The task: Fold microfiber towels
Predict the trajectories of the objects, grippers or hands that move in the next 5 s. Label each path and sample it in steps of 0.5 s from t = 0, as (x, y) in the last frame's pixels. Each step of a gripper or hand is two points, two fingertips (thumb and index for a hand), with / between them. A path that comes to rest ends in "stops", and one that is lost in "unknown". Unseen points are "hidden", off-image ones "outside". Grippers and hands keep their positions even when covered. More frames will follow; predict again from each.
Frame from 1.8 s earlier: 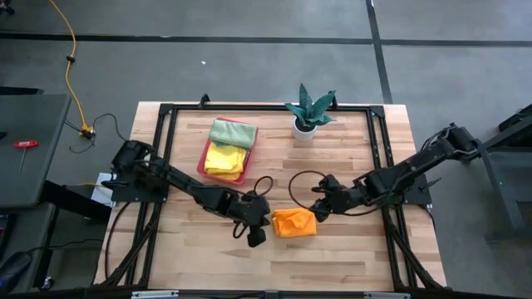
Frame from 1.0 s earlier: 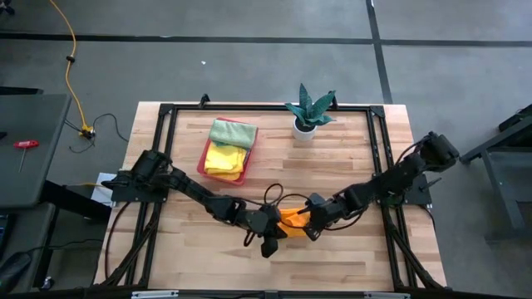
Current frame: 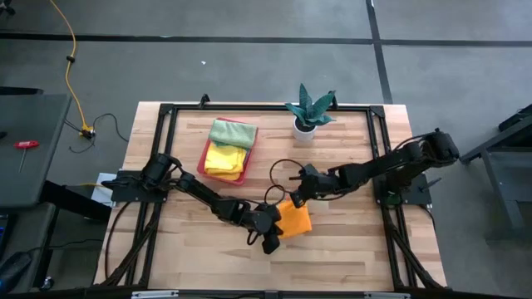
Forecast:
robot's right gripper: (294, 194)/(294, 194) (309, 205)/(309, 205) (309, 215)/(309, 215) (307, 217)/(307, 217) (302, 209)/(302, 209) (300, 197)/(300, 197) (301, 214)/(301, 214) (291, 191)/(291, 191) (304, 211)/(304, 211) (288, 196)/(288, 196) (302, 209)/(302, 209)

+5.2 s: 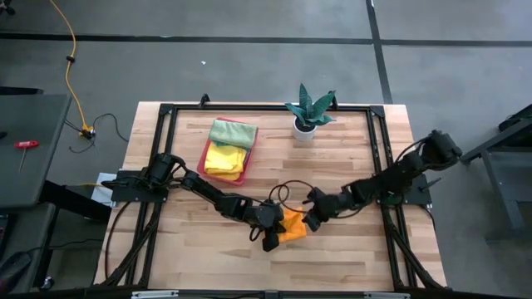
robot's left gripper: (284, 233)/(284, 233) (286, 230)/(286, 230) (293, 217)/(293, 217) (299, 212)/(299, 212) (289, 214)/(289, 214) (286, 190)/(286, 190) (305, 208)/(305, 208) (297, 210)/(297, 210) (287, 190)/(287, 190) (304, 199)/(304, 199) (293, 208)/(293, 208)

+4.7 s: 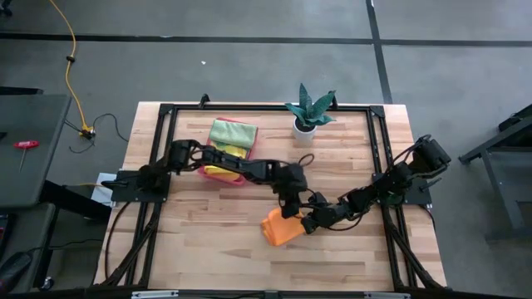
orange microfiber towel: (283, 224) (283, 224) (282, 224) (279, 223) (278, 222) (280, 222) (277, 215) (269, 203) (264, 201) stops
robot's left gripper: (303, 206)/(303, 206) (292, 204)/(292, 204) (288, 190)/(288, 190) (288, 197)/(288, 197) (270, 190)/(270, 190) (267, 223)/(267, 223) (270, 230)/(270, 230) (259, 207)/(259, 207) (251, 203)/(251, 203) (262, 208)/(262, 213) (267, 209)/(266, 225)
robot's right gripper: (304, 223)/(304, 223) (304, 223)/(304, 223) (304, 224)/(304, 224) (300, 224)/(300, 224) (293, 210)/(293, 210) (301, 209)/(301, 209) (302, 214)/(302, 214) (293, 225)/(293, 225) (298, 218)/(298, 218) (307, 201)/(307, 201) (313, 201)/(313, 201)

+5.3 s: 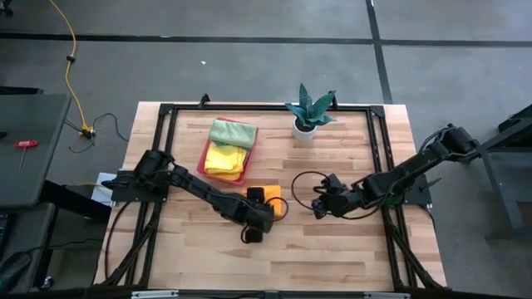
orange microfiber towel: (262, 203) (261, 205) (260, 210) (252, 203) (241, 182) (231, 161) (227, 134) (226, 122) (224, 131) (214, 90) (219, 115)
robot's left gripper: (264, 206)/(264, 222) (262, 210)/(262, 214) (263, 217)/(263, 218) (246, 179)/(246, 179) (212, 126)/(212, 126) (232, 148)/(232, 148) (224, 123)/(224, 123) (228, 126)/(228, 126) (232, 143)/(232, 143) (217, 93)/(217, 93) (223, 144)/(223, 144)

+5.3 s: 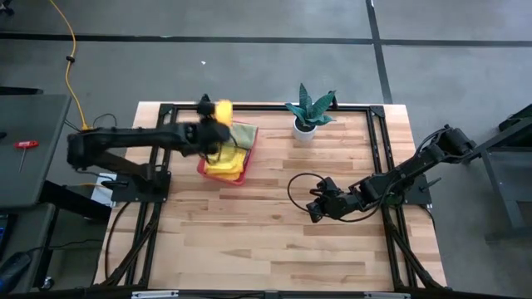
orange microfiber towel: (216, 120) (215, 115) (228, 136) (224, 159) stops
robot's left gripper: (217, 122)/(217, 122) (214, 114)/(214, 114) (235, 142)/(235, 142) (231, 168)/(231, 168) (230, 165)/(229, 169) (230, 158)/(228, 171) (240, 151)/(242, 163) (218, 160)/(218, 161) (207, 158)/(207, 158) (211, 164)/(211, 164) (212, 167)/(212, 167)
robot's right gripper: (307, 206)/(307, 206) (306, 207)/(306, 207) (306, 207)/(306, 207) (306, 207)/(306, 207) (306, 207)/(306, 207) (306, 207)/(306, 207) (306, 194)/(306, 194) (304, 176)/(304, 176) (311, 173)/(311, 173) (313, 178)/(313, 178) (332, 178)/(332, 178)

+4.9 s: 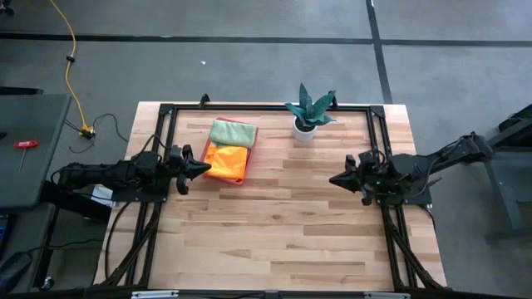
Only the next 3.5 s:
human hand: outside outside outside outside outside outside (4, 251)/(26, 240) (1, 260)/(18, 252)
robot's right gripper: (328, 180)/(328, 180) (342, 167)/(342, 167) (333, 167)/(333, 167) stops

